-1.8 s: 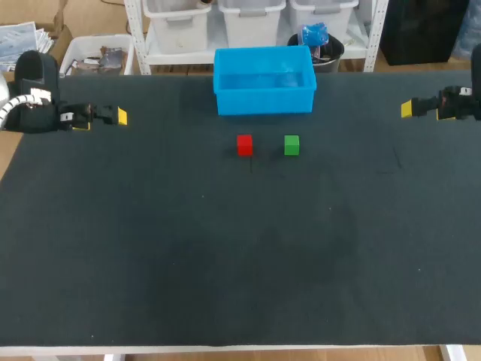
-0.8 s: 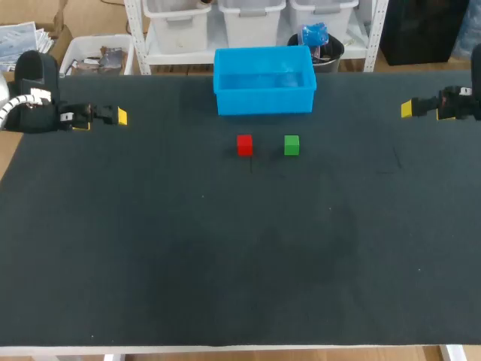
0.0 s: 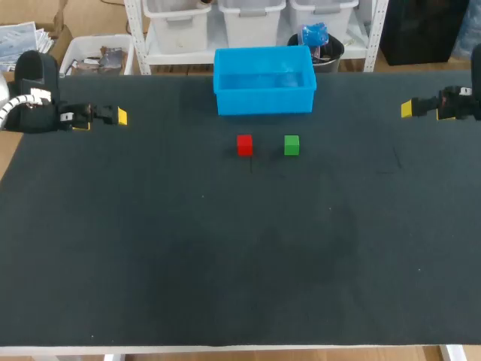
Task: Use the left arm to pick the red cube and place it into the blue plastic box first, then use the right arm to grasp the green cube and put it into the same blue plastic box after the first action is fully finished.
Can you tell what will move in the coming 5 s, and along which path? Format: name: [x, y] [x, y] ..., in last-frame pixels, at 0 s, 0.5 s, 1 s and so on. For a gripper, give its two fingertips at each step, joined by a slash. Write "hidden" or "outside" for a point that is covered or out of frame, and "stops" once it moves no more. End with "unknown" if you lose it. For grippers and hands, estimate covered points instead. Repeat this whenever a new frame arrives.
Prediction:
left gripper: [126, 119]/[89, 126] [147, 116]/[108, 123] [167, 113]/[127, 120] [184, 112]/[143, 119] [195, 117]/[153, 124] [227, 120]/[183, 125] [234, 120]/[189, 125] [237, 122]/[193, 126] [246, 125]/[202, 130] [256, 130]/[212, 134] [264, 135]/[220, 138]

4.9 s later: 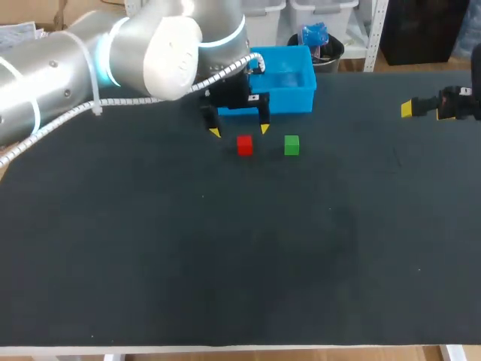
red cube: [244, 145] [244, 145] [244, 145] [244, 145] [241, 145] [244, 115] [238, 92] [232, 79] [229, 81] [231, 72] [235, 59]
left gripper: [264, 133]/[220, 137] [263, 140]/[220, 143] [263, 147]/[220, 150] [258, 149]/[224, 152] [250, 150]/[234, 152] [253, 121]/[236, 122] [248, 98]/[231, 99] [242, 86]/[225, 87] [240, 88]/[222, 88] [242, 78]/[224, 78] [246, 64]/[229, 64]

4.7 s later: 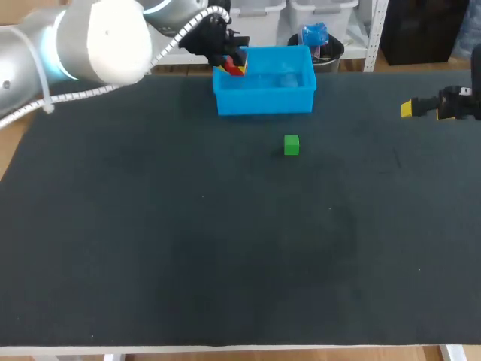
red cube: [233, 66] [237, 55] [241, 62] [245, 69] [249, 78] [253, 90] stops
left gripper: [244, 71]/[226, 71] [247, 59]/[231, 59] [251, 66]/[234, 66] [255, 74]/[238, 73] [261, 74]/[239, 74] [270, 63]/[237, 64] [270, 51]/[232, 50] [257, 56]/[218, 56] [236, 76]/[198, 76] [215, 103]/[179, 102] [201, 120]/[165, 119]

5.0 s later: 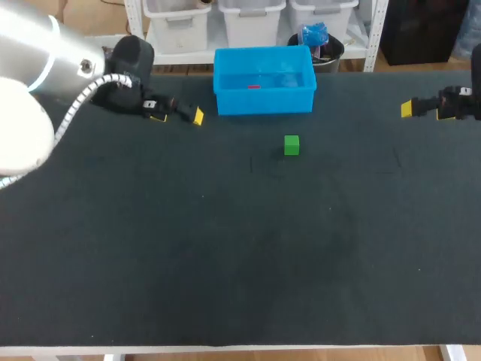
right gripper: [402, 111]/[437, 116] [402, 111]/[437, 116] [366, 114]/[407, 119] [334, 119]/[380, 118] [331, 119]/[378, 117] [315, 122]/[362, 118] [299, 125]/[346, 120] [285, 131]/[332, 126] [278, 132]/[324, 130] [275, 138]/[319, 136] [271, 144]/[314, 142]

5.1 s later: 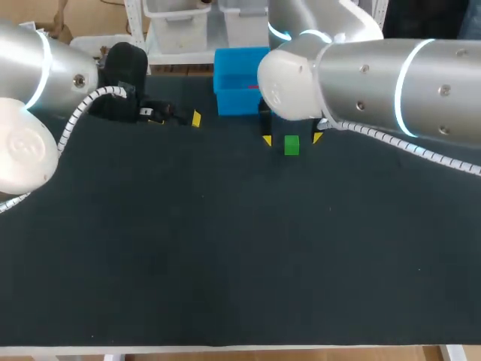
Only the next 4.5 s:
green cube: [292, 145] [292, 145] [292, 145] [294, 145] [297, 121] [302, 91] [303, 86] [305, 82] [304, 72] [294, 64]
right gripper: [271, 145]/[313, 143] [270, 149]/[312, 147] [275, 150]/[313, 148] [286, 153]/[302, 153] [288, 129]/[306, 128] [291, 99]/[310, 98] [291, 94]/[311, 93] [294, 90]/[313, 89] [293, 79]/[312, 79] [284, 70]/[302, 70]

